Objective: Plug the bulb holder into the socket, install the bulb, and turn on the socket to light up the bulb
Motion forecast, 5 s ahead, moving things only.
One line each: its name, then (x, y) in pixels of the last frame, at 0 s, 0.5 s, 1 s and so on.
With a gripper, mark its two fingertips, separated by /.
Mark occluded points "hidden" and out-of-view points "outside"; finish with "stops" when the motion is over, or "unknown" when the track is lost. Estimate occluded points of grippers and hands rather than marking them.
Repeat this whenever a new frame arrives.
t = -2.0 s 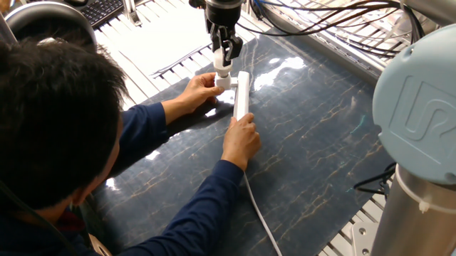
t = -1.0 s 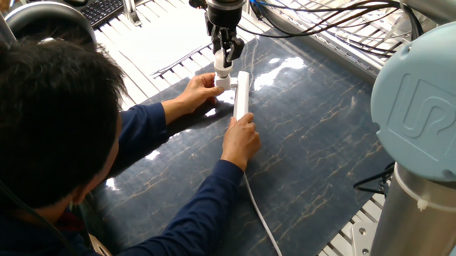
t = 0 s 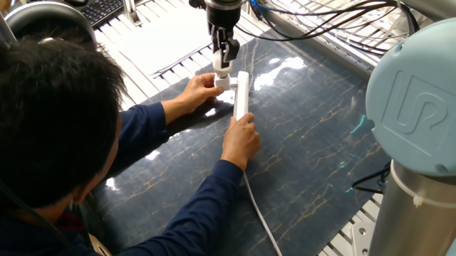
gripper: (223, 64)/(223, 64) (223, 66)/(223, 66) (223, 66)/(223, 66) (224, 66)/(224, 66) (224, 66)/(224, 66) (225, 65)/(225, 64) (224, 65)/(224, 65) (223, 67)/(223, 67) (222, 68)/(223, 68) (222, 68)/(222, 68) (214, 72)/(223, 60)

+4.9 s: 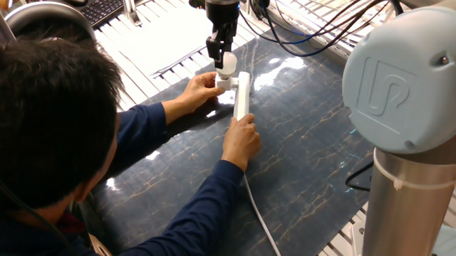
gripper: (216, 72)/(224, 62) (212, 71)/(221, 58) (213, 69)/(221, 57) (215, 64)/(221, 50) (216, 61)/(221, 44) (217, 63)/(220, 47) (221, 63)/(218, 47) (226, 66)/(217, 51) (229, 70)/(218, 56) (229, 71)/(218, 59) (226, 69)/(222, 63)

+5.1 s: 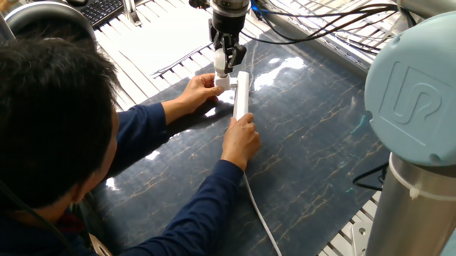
gripper: (225, 67)/(223, 65) (224, 67)/(224, 66) (224, 68)/(224, 68) (225, 69)/(225, 69) (225, 70)/(225, 70) (226, 72)/(226, 71) (225, 73)/(225, 72) (222, 74)/(222, 74) (218, 76)/(222, 74) (210, 78)/(225, 70) (206, 77)/(223, 68)

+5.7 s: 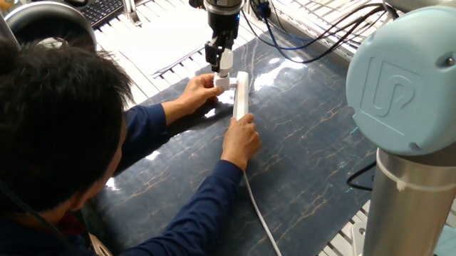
gripper: (217, 70)/(228, 57) (217, 67)/(226, 51) (214, 70)/(222, 54) (217, 70)/(221, 54) (219, 71)/(221, 56) (221, 73)/(221, 58) (222, 72)/(221, 60) (220, 68)/(220, 67) (222, 70)/(222, 69) stops

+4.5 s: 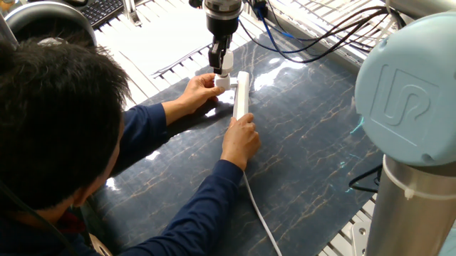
gripper: (221, 71)/(221, 71) (222, 73)/(222, 72) (216, 76)/(225, 70) (211, 76)/(225, 65) (208, 74)/(222, 63) (215, 70)/(225, 56) (217, 70)/(225, 55) (217, 73)/(223, 59) (220, 74)/(222, 59) (220, 72)/(221, 64) (222, 70)/(222, 69)

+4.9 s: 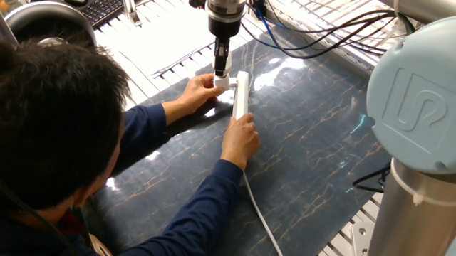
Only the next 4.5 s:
gripper: (221, 69)/(221, 69) (224, 69)/(224, 69) (225, 69)/(225, 69) (224, 69)/(224, 69) (224, 69)/(226, 67) (210, 71)/(227, 61) (203, 68)/(218, 55) (206, 68)/(218, 53) (210, 71)/(218, 54) (216, 73)/(218, 55)

